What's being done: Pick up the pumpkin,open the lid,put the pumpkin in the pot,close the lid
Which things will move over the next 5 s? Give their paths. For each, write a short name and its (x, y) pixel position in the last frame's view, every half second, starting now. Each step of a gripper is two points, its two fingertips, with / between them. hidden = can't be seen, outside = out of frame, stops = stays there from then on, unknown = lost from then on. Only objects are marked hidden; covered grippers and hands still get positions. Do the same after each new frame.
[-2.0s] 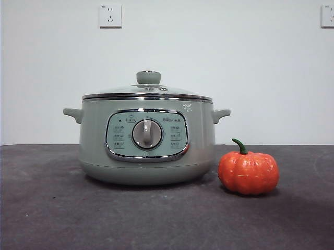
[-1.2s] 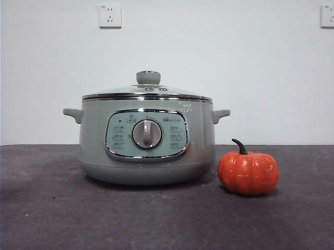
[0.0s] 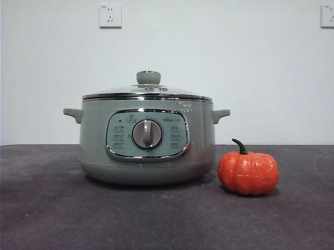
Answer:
orange pumpkin: (248, 171) (248, 171) (249, 171) (252, 171) (261, 146) (292, 13) (308, 1) (308, 1) (300, 3) (277, 10) (217, 33)
glass pot lid with knob: (148, 90) (148, 90) (148, 90) (148, 90) (148, 90) (148, 90) (148, 90) (148, 90) (142, 79) (123, 45) hidden
left gripper: outside outside outside outside outside (45, 7)/(77, 3) (126, 53)/(156, 36) (140, 84)/(166, 77) (136, 70)/(157, 68) (119, 30)/(141, 28) outside
right gripper: outside (279, 26)/(318, 65) (233, 137)/(270, 143) (230, 177)/(273, 170) (238, 151)/(281, 145) (261, 9)/(313, 22) outside outside outside (237, 2)/(290, 22) (192, 25)/(239, 42)

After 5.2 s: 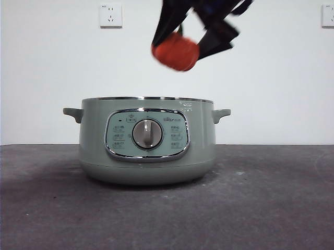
glass pot lid with knob: hidden hidden hidden (76, 2) (99, 25) (131, 63) (142, 82) (144, 86) (146, 87) (148, 90) (148, 90)
left gripper: outside outside outside outside outside (125, 50)/(147, 46) (135, 71)/(156, 68) (138, 76)/(158, 72) (140, 79)/(161, 76) (142, 84)/(163, 81) (136, 76)/(159, 70)
right gripper: (154, 45)/(196, 59) (136, 124)/(175, 126) (133, 135)/(173, 135) outside outside outside outside outside outside outside outside

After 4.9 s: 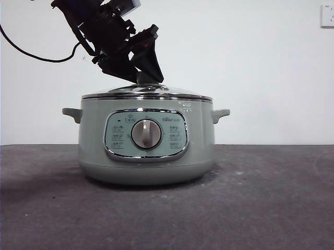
left gripper: (142, 83)/(162, 80) (114, 48)/(145, 32) outside outside outside outside outside outside outside outside outside

